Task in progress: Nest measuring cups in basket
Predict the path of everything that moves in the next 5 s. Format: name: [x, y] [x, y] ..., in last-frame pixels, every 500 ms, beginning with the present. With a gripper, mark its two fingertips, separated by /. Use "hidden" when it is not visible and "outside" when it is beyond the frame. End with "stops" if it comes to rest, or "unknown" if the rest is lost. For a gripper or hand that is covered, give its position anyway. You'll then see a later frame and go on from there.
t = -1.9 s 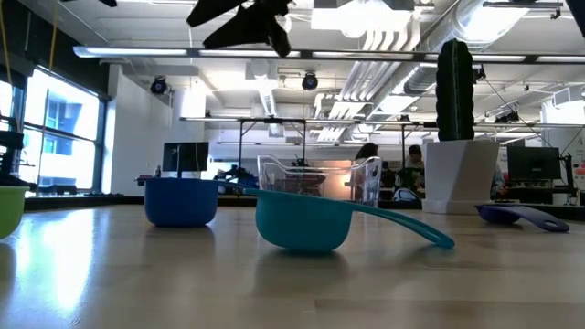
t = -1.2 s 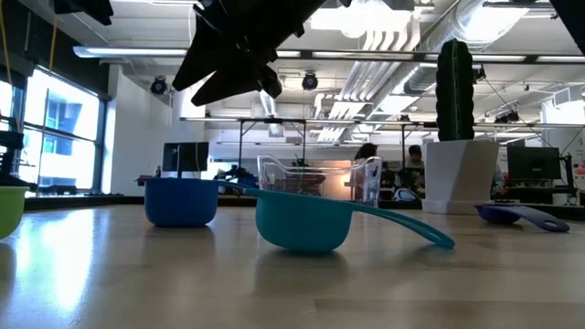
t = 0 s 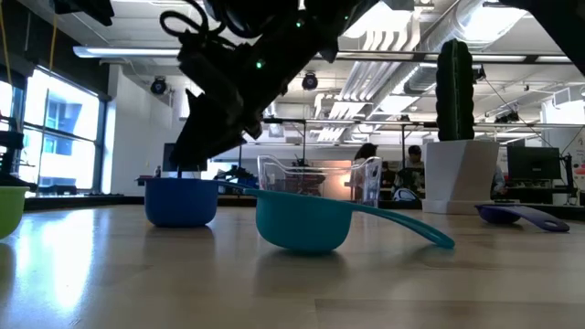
blue measuring cup: [186, 200] [186, 200] [184, 198] [187, 178] [223, 132] [346, 94] [469, 56] [557, 64] [577, 97] [580, 109] [580, 135]
robot's right gripper: [173, 162]/[185, 164] [180, 177]/[191, 178] [190, 192]/[197, 193] [196, 191]/[196, 191] [232, 129]/[232, 129] [360, 74]/[360, 74] [477, 26]/[477, 26] outside outside outside outside

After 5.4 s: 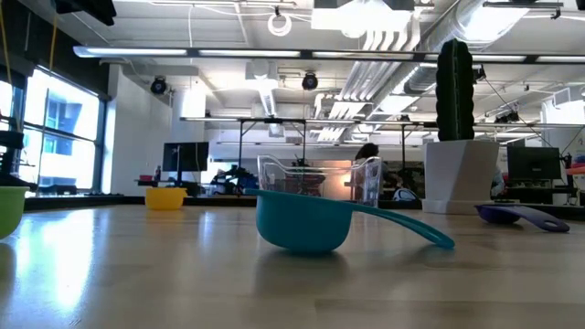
robot's left gripper: [113, 24]/[114, 17] [113, 24]/[114, 17] [113, 25]/[114, 18] [121, 33]/[125, 26] [134, 55]/[144, 51] [138, 90]/[150, 88] [146, 123]/[158, 123] [148, 153]/[160, 154] [145, 171]/[156, 174] [145, 190]/[155, 193] [149, 197]/[152, 198]
robot's right gripper: outside outside outside [538, 81]/[559, 81] [461, 61]/[475, 64] [438, 61]/[449, 63] [433, 68]/[442, 69] [430, 68]/[439, 69] stops

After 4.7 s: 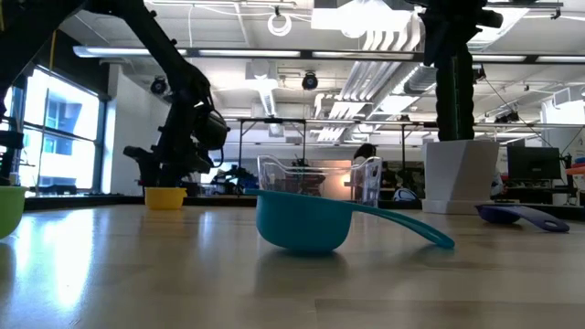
yellow measuring cup: [165, 197] [167, 196] [165, 167] [198, 136] [231, 104] [248, 111] [249, 144] [233, 181] [231, 193] [230, 201] [229, 205]
robot's left gripper: [146, 196]/[156, 199] [151, 196]/[152, 196] [149, 165]/[150, 165] [158, 134]/[158, 134] [210, 124]/[210, 124] [273, 114]/[273, 114] [250, 160]/[250, 160] [233, 190]/[233, 190] [233, 190]/[232, 190] [233, 190]/[232, 189] [218, 169]/[217, 166]
robot's right gripper: [426, 66]/[435, 68] [426, 66]/[435, 68] [420, 64]/[429, 66] [417, 63]/[426, 66] [418, 62]/[429, 66] [406, 61]/[417, 66] [398, 87]/[410, 90] [398, 86]/[409, 89] [398, 86]/[409, 89] [398, 86]/[409, 89] [377, 77]/[388, 82]

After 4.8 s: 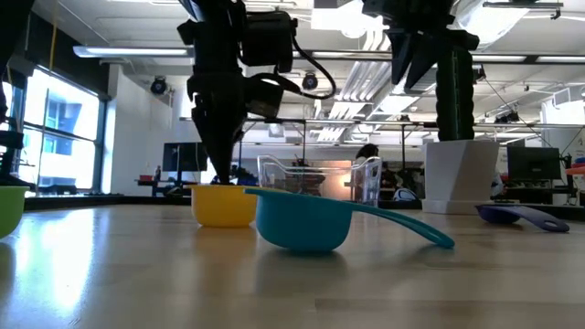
yellow measuring cup: [229, 205] [229, 205] [229, 205] [229, 205] [229, 205] [229, 205] [229, 205] [230, 203] [235, 199] [246, 192] [272, 156]
robot's left gripper: [226, 182]/[225, 180] [187, 145]/[187, 143] [164, 85]/[164, 80] [149, 42]/[149, 35] [146, 36]/[146, 29] [146, 36]/[147, 30] stops
robot's right gripper: [395, 85]/[406, 88] [340, 51]/[350, 61] outside/[301, 12] outside outside/[225, 11] [206, 75]/[209, 90] [219, 152]/[217, 157] [240, 185]/[234, 180] [245, 202]/[240, 194] [246, 197]/[245, 197] [261, 148]/[261, 148]

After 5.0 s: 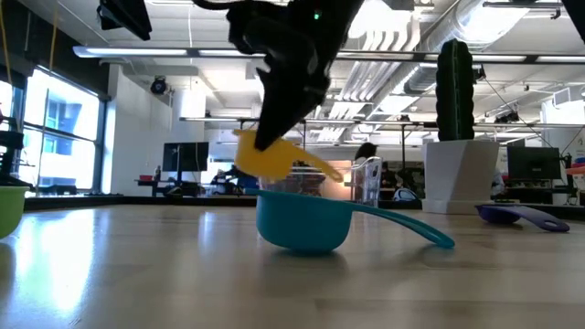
yellow measuring cup: [272, 156] [364, 124] [515, 101] [573, 80] [580, 97] [582, 105] hidden hidden hidden hidden hidden
robot's left gripper: [148, 39]/[149, 33] [147, 40]/[148, 34] [147, 40]/[148, 34] [147, 40]/[148, 34] [147, 40]/[148, 34] [147, 40]/[148, 34] [147, 40]/[148, 34] [144, 36]/[145, 29] [131, 39]/[133, 28] [92, 20]/[94, 7] [64, 5]/outside
robot's right gripper: [261, 148]/[261, 148] [335, 113]/[335, 113] [482, 96]/[483, 96] outside outside outside outside [575, 102]/outside [507, 107]/[527, 107] [458, 85]/[472, 88] [422, 49]/[429, 58]

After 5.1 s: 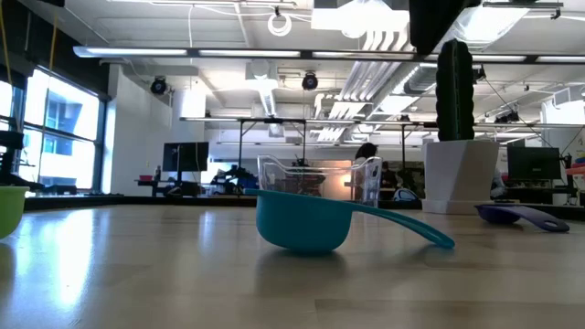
green measuring cup: [8, 211] [8, 211] [8, 211] [8, 211] [8, 211] [8, 211] [8, 210] [8, 209] [27, 210] [113, 199] [217, 187]
robot's left gripper: [58, 4]/outside [27, 25]/[37, 15] outside/[4, 66] outside outside outside outside outside outside [111, 181]/[111, 181] [221, 183]/[221, 183]
robot's right gripper: [419, 49]/[424, 57] [415, 50]/[417, 58] [419, 49]/[419, 58] [419, 49]/[419, 58] [418, 48]/[419, 57] [415, 47]/[416, 56] [415, 47]/[416, 56] [415, 47]/[416, 56] [411, 50]/[411, 58] [397, 65]/[397, 71] [410, 42]/[415, 46]

